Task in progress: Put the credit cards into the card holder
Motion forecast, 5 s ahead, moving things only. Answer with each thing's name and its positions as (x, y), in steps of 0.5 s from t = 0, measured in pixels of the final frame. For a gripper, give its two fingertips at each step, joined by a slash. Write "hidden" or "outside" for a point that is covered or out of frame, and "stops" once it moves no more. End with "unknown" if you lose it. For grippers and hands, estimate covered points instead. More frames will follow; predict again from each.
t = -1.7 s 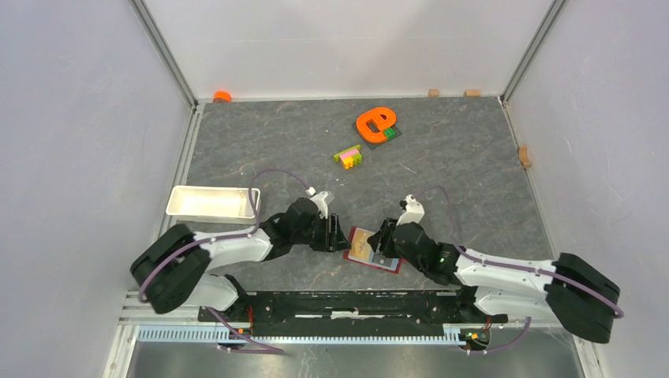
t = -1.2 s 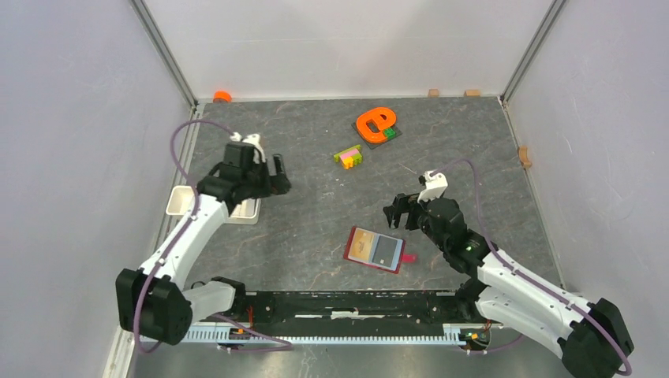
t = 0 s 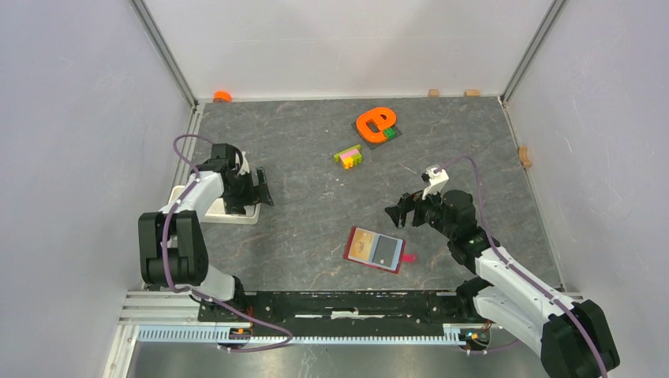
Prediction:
gold credit card with black stripe: hidden hidden hidden (258, 202) (254, 200) (269, 191) (310, 210) (336, 229) (345, 239) (347, 245) (348, 247)
robot's left gripper: (248, 212)/(272, 204) (251, 210)/(275, 203) (255, 208)/(270, 204) (259, 206)/(263, 205) (257, 204)/(257, 204) (254, 187)/(254, 187) (314, 217)/(314, 217) (337, 236)/(337, 236) (345, 244)/(345, 244) (351, 251)/(351, 251) (352, 253)/(352, 253)
robot's right gripper: (387, 207)/(409, 197) (388, 206)/(410, 196) (388, 207)/(410, 198) (388, 209)/(409, 200) (389, 210)/(410, 202) (403, 230)/(424, 229) (403, 252)/(418, 253) (406, 258)/(406, 258) (394, 246)/(394, 246) stops

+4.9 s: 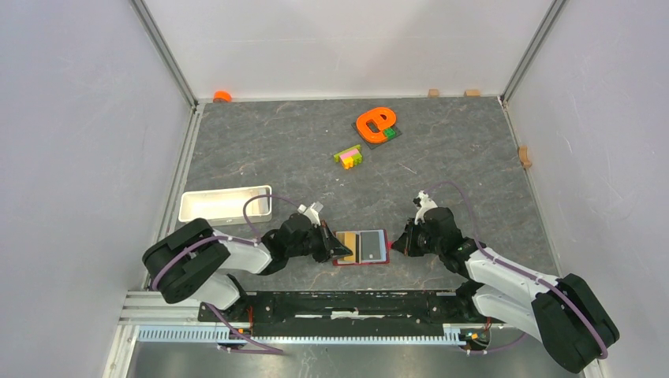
gold credit card with black stripe: (348, 246) (349, 247) (350, 247) (350, 247) (352, 247) (353, 247) (354, 245) (355, 245) (356, 245) (359, 244) (364, 244)

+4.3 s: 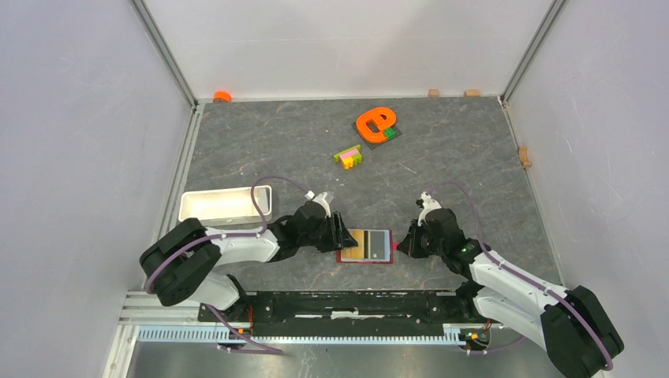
red card holder: (365, 245) (366, 246) (367, 246) (369, 246) (374, 244) stops
gold credit card with black stripe: (356, 244) (362, 244) (367, 244) (373, 244) (378, 242) (379, 241) (380, 241) (384, 240) stops
robot's left gripper: (347, 245)/(357, 243) (351, 248)/(360, 246) (362, 248)/(371, 248) (370, 250)/(379, 250) (374, 247)/(384, 249) (373, 243)/(384, 246) (374, 236)/(387, 240) (377, 235)/(390, 239) (380, 237)/(394, 243) (355, 230)/(377, 238) (340, 242)/(358, 246)

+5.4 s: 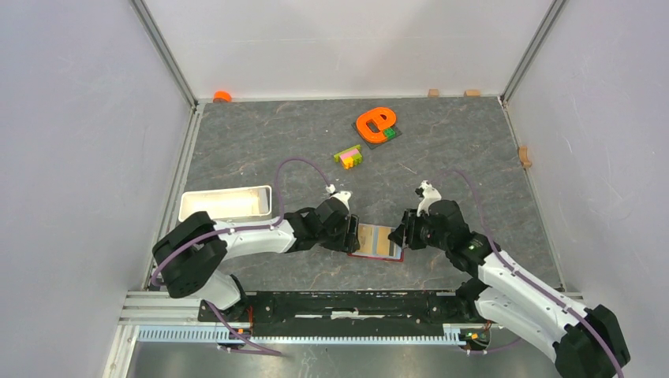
robot's left gripper: (342, 242)/(358, 246) (342, 244)/(356, 247) (348, 243)/(355, 245) (349, 244)/(353, 244) (351, 243)/(354, 244) (331, 243)/(346, 246) (284, 215)/(310, 212) (248, 204)/(274, 195) (257, 204)/(282, 197) (261, 203)/(285, 197) (265, 199)/(281, 195)
robot's right gripper: (389, 236)/(397, 235) (393, 244)/(401, 244) (389, 244)/(396, 245) (385, 244)/(390, 245) (377, 240)/(382, 240) (365, 240)/(371, 239) (371, 227)/(387, 223) (389, 216)/(411, 210) (389, 223)/(410, 216) stops

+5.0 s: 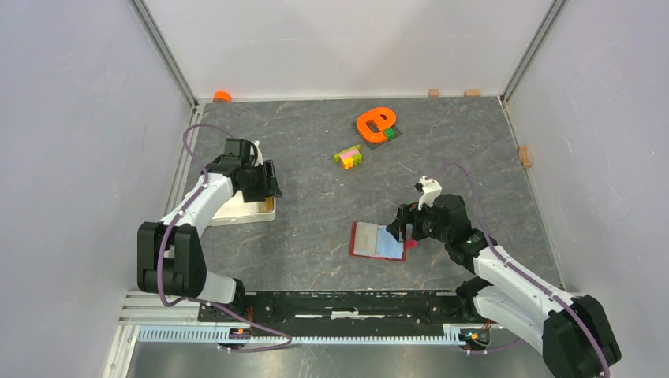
gold credit card with black stripe: (269, 199) (266, 199) (265, 199) hidden hidden hidden (272, 198) (270, 198) (267, 198) (267, 198) (261, 185)
robot's left gripper: (266, 198)/(281, 195) (267, 198)/(276, 196) (257, 200)/(278, 195) (264, 205)/(279, 201) (265, 201)/(277, 198) (269, 200)/(277, 198) (271, 199)/(273, 199) (269, 200)/(269, 200) (264, 201)/(264, 201) (268, 208)/(268, 208) (253, 183)/(253, 183)

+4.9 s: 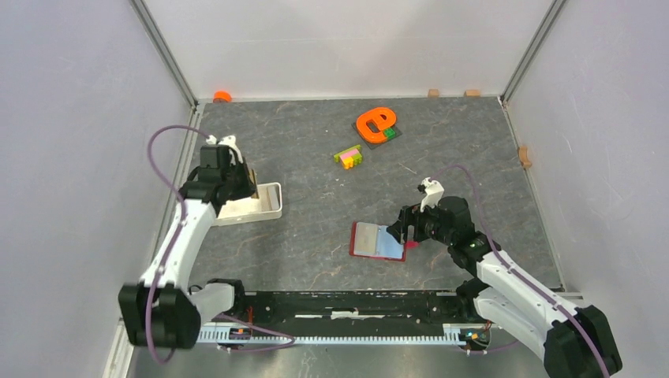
gold credit card with black stripe: (254, 184) (306, 197) (342, 205) (378, 213) (389, 228) (387, 230) (386, 232) (386, 236) (385, 239) stops
robot's left gripper: (255, 188)/(255, 188) (305, 200)/(305, 200) (363, 238)/(363, 238) (352, 231)/(365, 236) (340, 244)/(356, 246) (343, 246)/(356, 246) (346, 245)/(357, 245) (351, 244)/(359, 244) stops
robot's right gripper: (388, 228)/(408, 220) (381, 216)/(395, 202) (369, 226)/(373, 214) (377, 209)/(377, 209) (394, 228)/(394, 228) (390, 225)/(390, 225) (389, 226)/(389, 226) (389, 231)/(389, 231) (387, 234)/(387, 234) stops

